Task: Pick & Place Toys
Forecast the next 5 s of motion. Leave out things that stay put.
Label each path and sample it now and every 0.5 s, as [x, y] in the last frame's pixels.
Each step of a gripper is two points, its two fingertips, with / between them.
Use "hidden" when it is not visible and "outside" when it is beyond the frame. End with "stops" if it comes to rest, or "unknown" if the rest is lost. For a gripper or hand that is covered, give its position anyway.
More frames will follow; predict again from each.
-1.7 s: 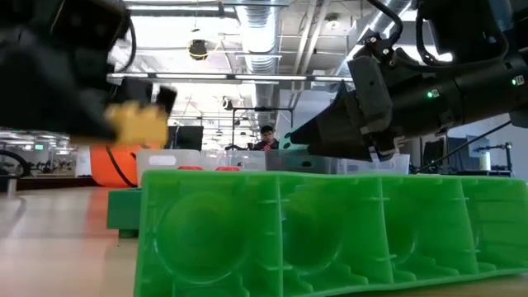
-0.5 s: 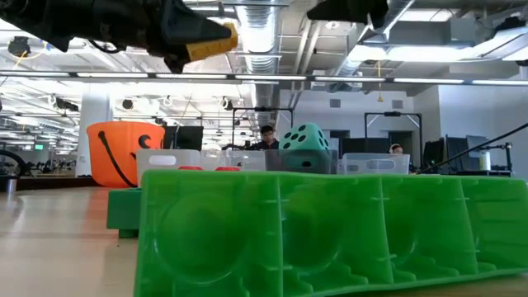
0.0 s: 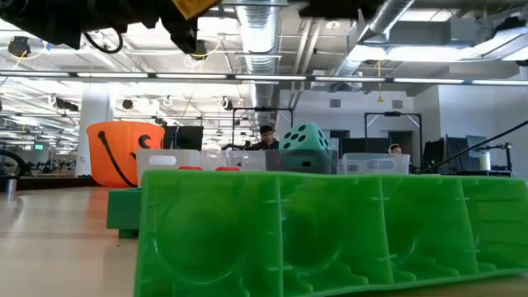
yellow toy brick: [196, 0] [200, 3] [206, 4] [222, 0] [224, 0] hidden hidden hidden [359, 111] [371, 152] [377, 167]
robot's left gripper: outside outside [243, 8]/outside outside outside outside [207, 15]/outside [182, 36]/[176, 13] [181, 34]/[176, 14] [183, 27]/[177, 6] [183, 30]/[177, 9]
robot's right gripper: outside/[299, 13] outside outside outside outside outside [271, 2]/outside [293, 45]/[299, 43] [361, 97]/[367, 95] [357, 110]/[368, 107] [330, 102]/[348, 101]

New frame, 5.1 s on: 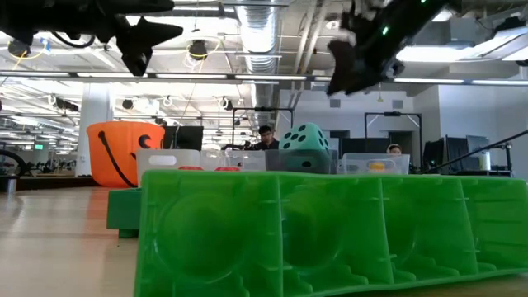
long bright green block: [334, 233] [334, 233] [334, 233] [334, 233] [346, 235] [360, 237] [363, 238] [349, 238] [313, 240] [278, 243] [254, 238]
short red block: [209, 195] [209, 195] [209, 195] [209, 195] [183, 196] [150, 198] [146, 195] [148, 191] [148, 189] [148, 188] hidden
dark green brick: [153, 212] [153, 212] [153, 212] [153, 212] [127, 219] [94, 228] [87, 229] [87, 229] hidden hidden hidden
robot's left gripper: [182, 29]/[174, 7] [202, 83]/[195, 71] [183, 111]/[144, 87] [184, 123]/[107, 118] [194, 165]/[93, 169] [130, 200]/outside [149, 159]/[95, 173] [193, 66]/[151, 36] [197, 70]/[158, 42] [197, 69]/[159, 42] [197, 81]/[162, 59]
robot's right gripper: [327, 93]/[344, 93] [341, 57]/[356, 68] [334, 123]/[353, 125] [316, 130]/[336, 131] [320, 124]/[339, 128] [320, 122]/[340, 128] [320, 122]/[340, 129] [333, 123]/[328, 136] [483, 52]/[379, 111] outside/[418, 150] outside

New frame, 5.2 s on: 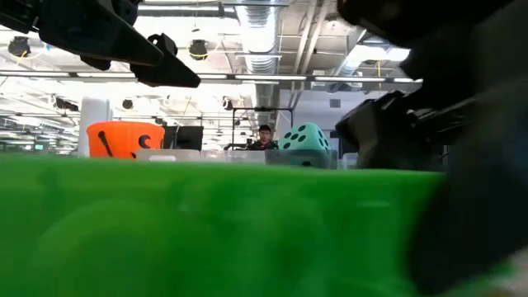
long bright green block: [248, 235] [257, 198] [287, 187] [328, 23] [320, 23] [300, 30] [293, 26] [286, 21] [280, 21] [282, 23] [272, 54]
two-cell bright green block: hidden [368, 196] [382, 194] stops
robot's left gripper: [197, 81]/[162, 59] [197, 83]/[161, 61] [201, 86]/[177, 72] [208, 90]/[190, 77] [237, 90]/[248, 51] [254, 42]/outside [254, 46]/outside [263, 37]/outside [259, 49]/[261, 5] [260, 34]/[261, 12] [257, 60]/[260, 42]
robot's right gripper: [384, 295]/[336, 268] [295, 233]/[303, 221] [306, 193]/[318, 186] [337, 32]/[349, 40] [331, 34]/[340, 38] [314, 40]/[322, 42] [310, 40]/[319, 43] [294, 29]/[303, 33] [293, 30]/[302, 33] [294, 30]/[302, 33] [281, 11]/[299, 23]

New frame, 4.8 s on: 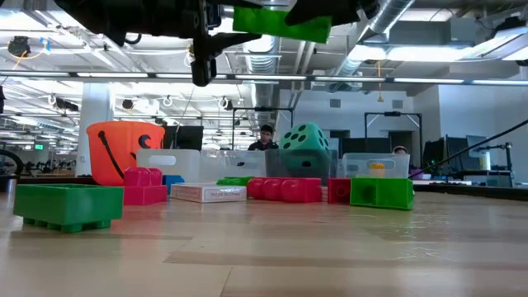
long bright green block: [282, 25] [257, 98] [237, 127] [223, 164] [227, 178] stops
short red block: [144, 186] [144, 186] [144, 186] [144, 186] [144, 186] [144, 186] [144, 186] [134, 186] [119, 186] [109, 186] [169, 138]
robot's left gripper: [261, 35]/[261, 11] [243, 97]/[250, 87] [225, 107]/[236, 103] [241, 106]/[250, 92] [189, 147]/[169, 142] [173, 149]/[121, 165] [169, 176]/[110, 195] [133, 191]/[74, 200] [148, 184]/[94, 189] [118, 194]/[79, 196] [142, 181]/[124, 183]
robot's right gripper: [288, 23]/[302, 30] [277, 1]/[296, 15] [277, 1]/[296, 15] [277, 2]/[296, 15] [277, 2]/[296, 15] [277, 3]/[296, 16] [277, 7]/[295, 19] [277, 7]/[295, 19] [277, 9]/[296, 21] stops

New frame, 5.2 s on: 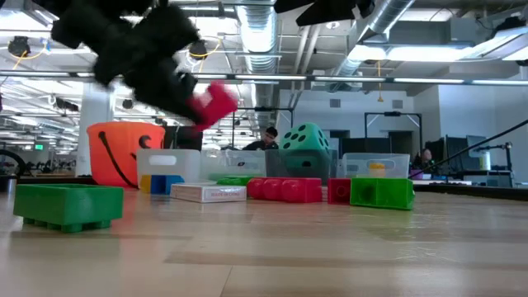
short red block: [212, 106] [222, 109] [233, 112] [241, 153] [244, 180] stops
small green block: [237, 186] [237, 186] [237, 186] [237, 186] [237, 186] [237, 186] [237, 186] [237, 186] [239, 177] [246, 132] [250, 90]
red and white card box: [208, 193] [208, 193] [208, 193] [208, 193] [208, 193] [208, 193] [207, 193] [205, 193] [197, 194] stops
robot's left gripper: [210, 125]/[204, 125] [226, 86]/[234, 87] [232, 117]/[238, 115] [241, 123]/[252, 119] [257, 125]/[250, 112] [248, 145]/[235, 150] [245, 142]/[232, 145] [245, 182]/[229, 187] [235, 188]/[227, 190] [242, 155]/[241, 155] [258, 79]/[258, 79]
robot's right gripper: [277, 11]/[297, 25] [277, 12]/[297, 26] [275, 17]/[296, 30] [275, 21]/[296, 33] [271, 20]/[288, 33] [268, 17]/[284, 33] [266, 20]/[282, 35] [267, 21]/[282, 36] [269, 25]/[284, 40] stops

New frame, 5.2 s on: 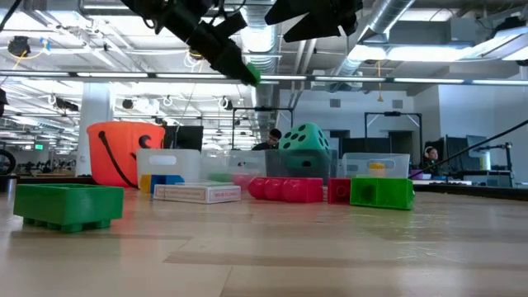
small green block: [251, 74] [256, 98] [235, 151] [229, 168] [229, 168] [229, 168] [229, 168] hidden hidden [229, 168] [229, 168]
red and white card box: [197, 194] [197, 194] [197, 194] [197, 194] [197, 194] [197, 194] [209, 182] [217, 176] [217, 175] [249, 145] [241, 110]
robot's left gripper: [255, 81]/[255, 81] [254, 82]/[256, 83] [244, 99]/[246, 98] [200, 129]/[191, 124] [194, 143]/[176, 139] [201, 148]/[165, 146] [211, 183]/[178, 189] [216, 193]/[186, 201] [223, 188]/[209, 190] [239, 174]/[237, 174] [263, 118]/[266, 119]
robot's right gripper: [268, 23]/[285, 40] [268, 23]/[285, 40] [268, 22]/[284, 40] [268, 21]/[283, 41] [273, 11]/[287, 35] [273, 30]/[288, 49] [275, 35]/[291, 53] stops

